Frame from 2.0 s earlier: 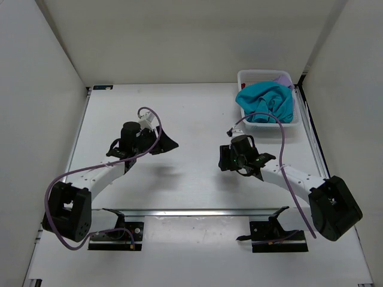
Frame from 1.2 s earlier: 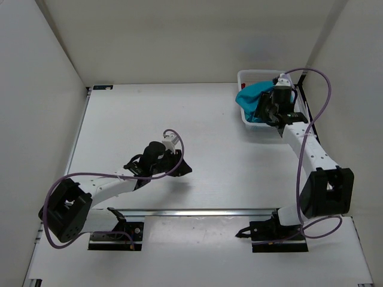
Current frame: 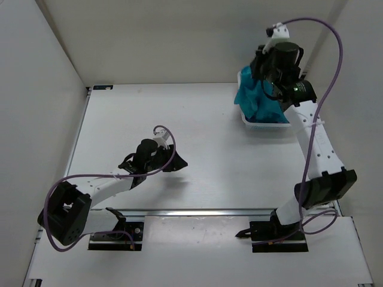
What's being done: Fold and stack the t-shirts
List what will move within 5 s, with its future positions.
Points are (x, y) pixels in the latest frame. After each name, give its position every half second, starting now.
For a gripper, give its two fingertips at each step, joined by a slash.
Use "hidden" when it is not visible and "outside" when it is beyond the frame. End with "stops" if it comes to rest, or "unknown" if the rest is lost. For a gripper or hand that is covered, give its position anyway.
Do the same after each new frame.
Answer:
teal t-shirt: (261, 97) (201, 123) (203, 157) (202, 157) (202, 157) (202, 157) (202, 157) (202, 156) (200, 149) (198, 132) (187, 119)
robot's left gripper: (182, 163)/(187, 163) (154, 145)/(159, 142) (154, 153)/(160, 150) (142, 167)/(149, 163) (139, 169)/(146, 163) (135, 163)/(140, 157) (138, 149)/(143, 145) (143, 147)/(143, 147) (126, 107)/(126, 107) (115, 91)/(115, 91) (109, 59)/(109, 59)
robot's right gripper: (250, 65)/(252, 65) (238, 92)/(239, 92) (241, 134)/(255, 136) (233, 184)/(240, 184) (226, 195)/(235, 194) (224, 192)/(227, 192) (234, 184)/(235, 184) (236, 182)/(237, 182) (242, 119)/(244, 119) (245, 68)/(246, 68) (239, 40)/(241, 40)

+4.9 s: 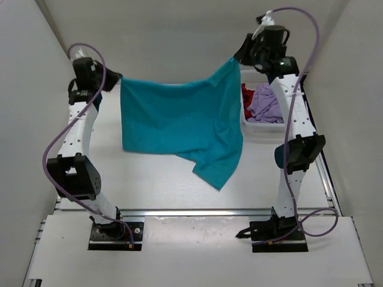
teal t-shirt: (188, 121) (180, 106) (184, 136) (185, 144) (186, 141) (186, 139) (187, 136) (187, 136) (187, 136) (188, 140) (188, 141)
robot's left gripper: (119, 75)/(119, 75) (101, 75)/(101, 75) (123, 157)/(123, 157) (122, 157)/(122, 157) (126, 150)/(126, 150) (124, 147)/(124, 147) (117, 139)/(120, 134) (147, 153)/(148, 152) (145, 157)/(146, 156) (142, 162)/(143, 160) (154, 159)/(157, 158)
robot's right gripper: (233, 56)/(235, 56) (244, 66)/(246, 66) (240, 162)/(242, 163) (238, 177)/(239, 178) (239, 154)/(240, 155) (236, 139)/(237, 140) (236, 131)/(241, 133) (240, 158)/(245, 160) (244, 165)/(249, 167) (249, 166)/(250, 167) (242, 160)/(243, 160)

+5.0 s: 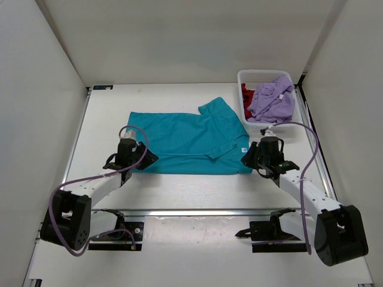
teal t-shirt: (188, 141) (188, 141) (188, 141) (188, 141) (187, 141) (185, 144) (185, 149) stops
robot's left gripper: (154, 159)/(157, 158) (169, 165)/(171, 164) (168, 164)/(171, 163) (168, 167)/(170, 166) (173, 164)/(175, 163) (161, 173)/(164, 171) (160, 161)/(163, 160) (156, 153)/(159, 151) (136, 121)/(139, 118) (122, 121)/(127, 117) (124, 120)/(126, 118)
robot's right gripper: (242, 160)/(243, 160) (220, 157)/(221, 158) (216, 160)/(217, 160) (209, 139)/(210, 139) (213, 157)/(214, 157) (212, 173)/(213, 173) (206, 159)/(207, 159) (199, 152)/(200, 152) (205, 143)/(208, 142) (208, 154)/(211, 154) (206, 150)/(210, 150)

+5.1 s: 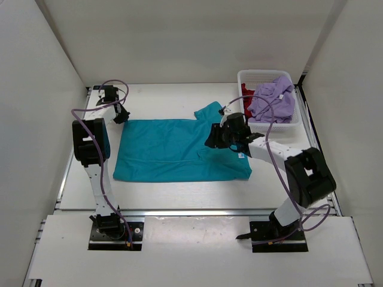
teal t-shirt: (184, 148) (184, 148) (184, 148) (184, 148) (183, 149) (183, 153) (183, 157) (183, 159) (183, 161) stops
robot's left gripper: (125, 120)/(126, 120) (127, 121)/(127, 121) (129, 120)/(129, 120) (131, 121)/(131, 121) (129, 122)/(129, 122) (124, 125)/(124, 125) (119, 128)/(119, 128) (117, 154)/(119, 151) (138, 139)/(140, 137) (143, 147)/(144, 146) (148, 143)/(150, 142)
robot's right gripper: (206, 143)/(211, 143) (214, 111)/(223, 111) (213, 103)/(222, 103) (216, 104)/(218, 104) (216, 107)/(217, 107) (231, 129)/(232, 129) (236, 144)/(237, 144) (237, 170)/(243, 170) (220, 150)/(221, 150) (209, 157)/(210, 156) (205, 169)/(207, 169)

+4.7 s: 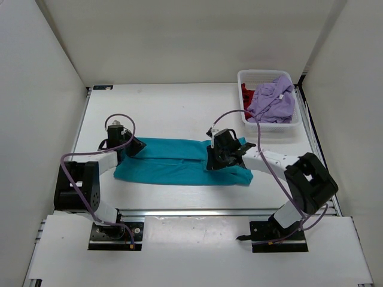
teal t-shirt: (184, 162) (184, 162) (182, 162) (180, 161) (175, 150) (171, 142) (170, 141) (168, 139) (169, 136) (172, 133) (174, 133)
robot's left gripper: (144, 146)/(145, 144) (155, 143)/(156, 141) (144, 153)/(145, 151) (142, 150)/(143, 148) (138, 152)/(140, 150) (148, 153)/(150, 152) (166, 164)/(169, 163) (175, 168)/(177, 168) (175, 163)/(178, 163) (155, 154)/(158, 153) (154, 157)/(157, 156)
robot's right gripper: (207, 168)/(208, 168) (216, 162)/(217, 162) (217, 174)/(220, 174) (225, 155)/(226, 155) (208, 127)/(209, 127) (214, 95)/(216, 95) (218, 119)/(219, 119) (214, 132)/(215, 132) (214, 104)/(216, 104) (183, 159)/(189, 158) (171, 165)/(175, 165)

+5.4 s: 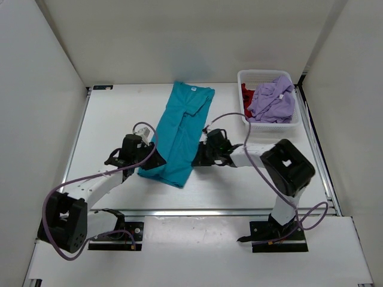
teal t-shirt: (180, 135) (187, 135) (187, 136) (187, 140) (189, 143) (190, 131) (190, 126) (190, 126) (189, 130) (187, 140) (187, 140)
robot's left gripper: (162, 163)/(165, 162) (156, 175)/(162, 173) (158, 175)/(163, 174) (162, 181)/(162, 181) (161, 182)/(161, 182) (165, 141)/(165, 141) (165, 128)/(167, 127) (172, 133)/(175, 132) (171, 160)/(172, 159) (169, 165)/(172, 164) (165, 171)/(167, 170)
robot's right gripper: (192, 163)/(193, 164) (208, 176)/(214, 176) (204, 182)/(210, 183) (205, 188)/(206, 188) (210, 191)/(211, 191) (212, 133)/(213, 133) (211, 124)/(213, 124) (211, 133)/(212, 133) (211, 162)/(212, 162) (195, 153)/(196, 153) (179, 148)/(180, 148)

